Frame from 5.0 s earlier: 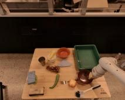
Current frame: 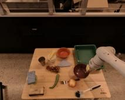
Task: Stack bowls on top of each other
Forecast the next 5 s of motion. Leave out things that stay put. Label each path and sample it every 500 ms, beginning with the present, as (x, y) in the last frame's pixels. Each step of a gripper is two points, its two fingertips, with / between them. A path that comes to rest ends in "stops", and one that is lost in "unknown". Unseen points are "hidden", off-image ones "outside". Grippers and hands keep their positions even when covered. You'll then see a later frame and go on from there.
dark purple bowl: (81, 71) (81, 70) (81, 69) (80, 69) (80, 68) (79, 67) (79, 66) (78, 65) (78, 65) (77, 64) (77, 63)
robot's right gripper: (89, 71)/(87, 71) (89, 71)/(87, 71) (89, 70)/(86, 70) (88, 69)/(87, 69) (87, 67)/(85, 68) (87, 67)/(85, 67) (87, 66)/(85, 66) (86, 66)/(85, 66) (87, 64)/(83, 64) (85, 63)/(83, 64) (84, 62)/(83, 62)

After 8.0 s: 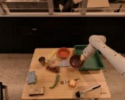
dark purple bowl: (77, 61) (77, 61) (77, 61) (77, 60) (77, 59) (77, 55) (73, 51) (68, 49) (65, 48) (64, 48) (64, 49)
robot's right gripper: (83, 61)/(81, 61) (84, 61)/(82, 61) (82, 60)/(81, 60) (83, 60)/(82, 61) (83, 58)/(82, 58) (82, 54)/(82, 54) (79, 51)/(79, 51) (73, 49)/(73, 49) (70, 48)/(70, 48) (69, 48)/(68, 48) (70, 50)/(67, 49)

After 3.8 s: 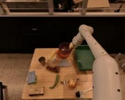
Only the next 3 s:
dark purple bowl: (65, 48) (64, 48) (64, 49) (64, 50) (64, 51) stops
robot's right gripper: (71, 49)/(70, 49) (69, 48)/(69, 48) (69, 49)/(68, 49) (71, 50)/(66, 49) (73, 50)/(64, 48) (73, 50)/(65, 48) (76, 51)/(68, 49)

